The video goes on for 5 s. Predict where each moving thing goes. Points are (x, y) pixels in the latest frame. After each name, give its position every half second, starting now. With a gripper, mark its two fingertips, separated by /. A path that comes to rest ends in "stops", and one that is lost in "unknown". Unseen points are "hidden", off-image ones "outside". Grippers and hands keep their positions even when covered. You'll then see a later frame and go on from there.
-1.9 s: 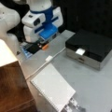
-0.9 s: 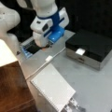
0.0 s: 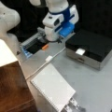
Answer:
gripper: (61, 42)/(71, 33) (66, 41)/(76, 32) (73, 41)/(83, 31) (74, 40)/(84, 31) (75, 47)/(84, 37) (73, 53)/(82, 41) (76, 53)/(85, 41) (77, 54)/(85, 42) (79, 56)/(86, 44) (80, 56)/(87, 44) (80, 56)/(87, 44)

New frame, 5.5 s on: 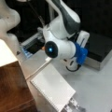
black jewelry box lid: (91, 42) (91, 42) (91, 42) (91, 42) (91, 41) (92, 37) (93, 34) (93, 32) (95, 29) (96, 27) (97, 25)
gripper: (80, 56)/(87, 43) (80, 56)/(85, 43) (80, 55)/(85, 42) (82, 52)/(85, 44) (83, 49)/(84, 47) (85, 45)/(86, 44) (88, 35)/(88, 34) (89, 32)/(89, 31) (91, 25)/(91, 24) (94, 19)/(94, 17) (96, 16)/(96, 15)

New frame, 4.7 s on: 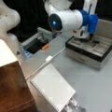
black jewelry box lid: (97, 26) (97, 25) (99, 24) (99, 23) (100, 22) (101, 22) (103, 21) stops
gripper: (95, 17)/(95, 16) (97, 15)/(97, 14) (100, 12)/(101, 10) (101, 11)/(102, 10) (103, 13)/(107, 0) (102, 12)/outside (102, 9)/outside (99, 10)/outside (89, 15)/(98, 1) (76, 25)/(86, 12) (62, 31)/(72, 19)

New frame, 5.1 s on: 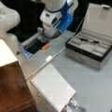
gripper: (60, 31)/(70, 19) (54, 30)/(63, 20) (48, 31)/(56, 21) (38, 32)/(47, 23) (38, 33)/(44, 28) (42, 36)/(43, 36) (44, 39)/(45, 39) (47, 43)/(47, 43) (50, 46)/(50, 46) (50, 48)/(50, 48) (50, 50)/(50, 50)

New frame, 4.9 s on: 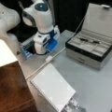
gripper: (50, 49)/(50, 49) (49, 52)/(49, 52) (49, 54)/(49, 54) (50, 56)/(50, 56) (51, 56)/(51, 56) (50, 56)/(50, 56) (49, 54)/(49, 54) (48, 50)/(48, 50) (48, 49)/(48, 48) (46, 50)/(52, 44) (49, 48)/(56, 40)

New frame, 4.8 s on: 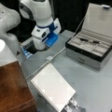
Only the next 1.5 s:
gripper: (47, 49)/(54, 41) (52, 47)/(60, 39) (54, 46)/(63, 37) (60, 49)/(69, 39)

